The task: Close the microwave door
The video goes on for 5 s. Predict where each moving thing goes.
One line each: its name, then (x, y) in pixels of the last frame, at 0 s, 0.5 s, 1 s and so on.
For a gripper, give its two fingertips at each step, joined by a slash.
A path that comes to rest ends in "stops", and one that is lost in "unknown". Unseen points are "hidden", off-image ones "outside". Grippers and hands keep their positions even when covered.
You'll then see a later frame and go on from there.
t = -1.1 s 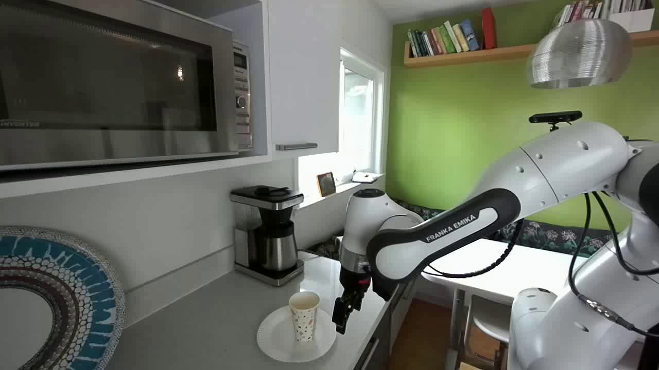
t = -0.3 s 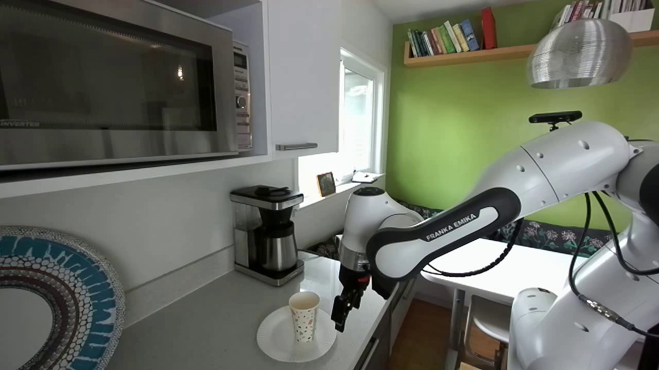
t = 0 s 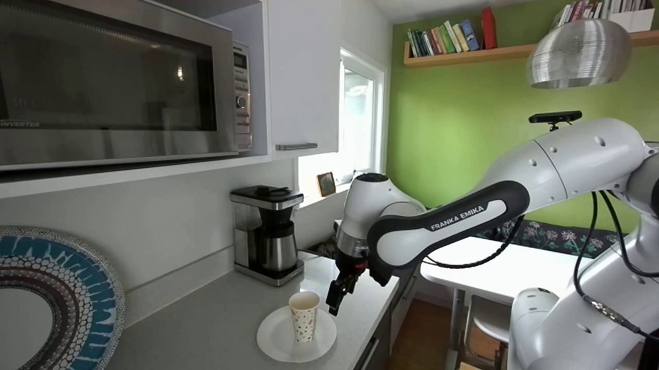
gripper: (348, 292)/(334, 313) (342, 263)/(329, 283) (337, 238)/(324, 259) (336, 229)/(322, 250) (322, 194)/(306, 210) (292, 142)/(272, 150) (270, 137)/(248, 143) (270, 134)/(248, 140) (269, 108)/(245, 111) (248, 106)/(232, 108) (234, 104)/(233, 105)

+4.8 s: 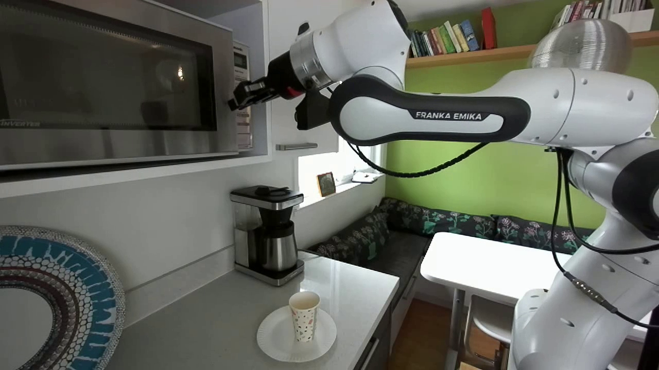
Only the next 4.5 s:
gripper: (237, 105)/(230, 106) (231, 104)/(231, 104) (222, 102)/(222, 102) (221, 102)/(220, 103) (216, 103)/(216, 103) (218, 100)/(212, 100) (235, 91)/(210, 89) (268, 71)/(239, 67) (313, 80)/(290, 81) (349, 79)/(330, 79)

